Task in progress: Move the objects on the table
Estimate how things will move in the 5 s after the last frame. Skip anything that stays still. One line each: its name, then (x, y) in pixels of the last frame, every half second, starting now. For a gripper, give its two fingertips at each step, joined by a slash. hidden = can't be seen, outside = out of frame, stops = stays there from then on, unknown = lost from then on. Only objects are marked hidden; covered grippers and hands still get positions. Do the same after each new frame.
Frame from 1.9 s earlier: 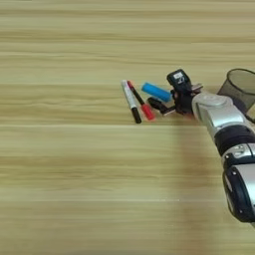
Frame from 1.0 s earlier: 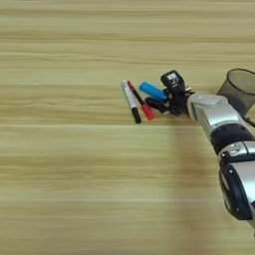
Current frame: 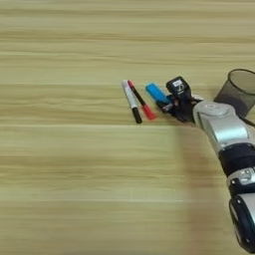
blue rectangular case: (157, 94) (174, 108) (175, 111) stops
black two-finger gripper: (156, 102)/(165, 96) (173, 117)/(183, 110) (171, 120)/(187, 108) (165, 112)/(189, 97) (151, 114)/(181, 96) (137, 121)/(166, 102) (130, 128)/(157, 108) (125, 132)/(152, 111) (126, 129)/(153, 109) (122, 124)/(149, 105) (117, 120)/(144, 104)

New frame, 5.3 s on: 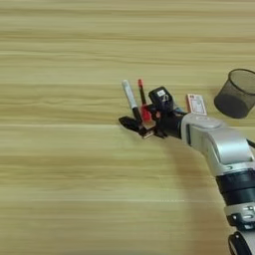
red and black pen: (144, 100) (143, 98) (151, 96) (153, 96) stops
black two-finger gripper: (119, 119)/(144, 106) (118, 118)/(144, 104) (130, 117)/(157, 101) (124, 119)/(151, 102) (118, 121)/(145, 103) (116, 123)/(143, 106) (114, 123)/(141, 107) (114, 122)/(140, 107) (116, 121)/(138, 108) (119, 120)/(134, 110) (120, 119)/(131, 112)

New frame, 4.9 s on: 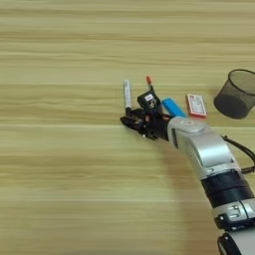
white marker with black cap: (128, 102) (127, 102) (114, 100) (128, 92) (142, 84) (156, 75) (170, 80) (177, 84) (172, 86) (171, 87) (171, 88)
black two-finger gripper: (120, 119)/(131, 112) (121, 118)/(131, 112) (124, 116)/(129, 112) (136, 109)/(141, 104) (148, 101)/(154, 97) (161, 94)/(167, 90) (175, 98)/(181, 95) (181, 101)/(188, 98) (177, 103)/(184, 99) (176, 104)/(183, 100) (175, 104)/(184, 100)

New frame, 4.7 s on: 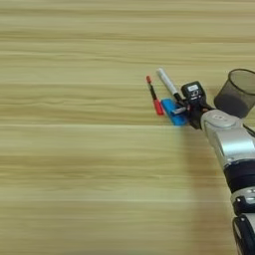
blue rectangular case: (174, 112) (171, 112) (167, 112) stops
black two-finger gripper: (176, 104)/(182, 100) (174, 104)/(185, 99) (171, 103)/(191, 95) (164, 95)/(194, 85) (167, 77)/(202, 69) (193, 59)/(233, 57) (215, 68)/(245, 67) (232, 80)/(253, 80) (231, 89)/(253, 89) (226, 100)/(253, 100) (224, 100)/(253, 100)

